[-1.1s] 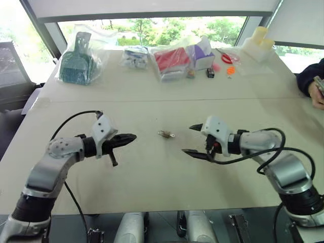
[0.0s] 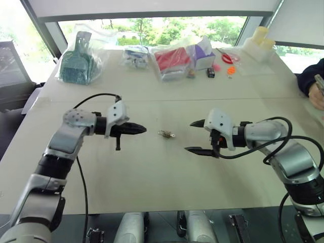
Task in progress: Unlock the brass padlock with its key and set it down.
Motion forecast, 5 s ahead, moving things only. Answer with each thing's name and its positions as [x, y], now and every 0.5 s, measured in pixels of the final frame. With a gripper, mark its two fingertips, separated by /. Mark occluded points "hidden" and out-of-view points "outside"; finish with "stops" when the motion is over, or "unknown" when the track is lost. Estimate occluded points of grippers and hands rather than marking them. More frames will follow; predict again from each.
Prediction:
brass padlock: [165, 134] [165, 134] [164, 134] [161, 132] [160, 125] [160, 125] [160, 123] [159, 123] [159, 121] stops
small silver key: [172, 136] [172, 136] [172, 135] [169, 132] [168, 125] [167, 125] [167, 124] [167, 123] [166, 122] stops
left gripper: [147, 129]/[147, 131] [166, 123]/[165, 143] [169, 129]/[167, 144] [165, 130]/[165, 135] [163, 122]/[163, 129] [163, 122]/[163, 129] [163, 120]/[163, 127] [163, 119]/[163, 127] [163, 118]/[162, 125] [162, 116]/[161, 125] [160, 112]/[160, 124]
right gripper: [189, 125]/[184, 148] [191, 127]/[183, 149] [193, 126]/[184, 149] [188, 116]/[179, 140] [171, 111]/[165, 133] [166, 117]/[165, 127] [166, 122]/[166, 125] [165, 121]/[165, 124] [163, 119]/[164, 123] [161, 117]/[163, 123] [160, 117]/[163, 123]

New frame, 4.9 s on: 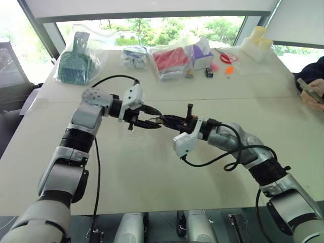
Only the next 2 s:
brass padlock: [157, 120] [157, 120] [157, 120] [158, 120] [165, 123]
small silver key: [165, 120] [165, 120] [165, 120] [166, 120] [172, 124]
left gripper: [162, 114]/[161, 127] [154, 101]/[155, 116] [152, 117]/[152, 119] [154, 120]/[154, 122] [141, 119]/[141, 121]
right gripper: [159, 117]/[163, 123] [160, 116]/[163, 123] [160, 116]/[163, 123] [160, 116]/[164, 122] [167, 120]/[169, 126]

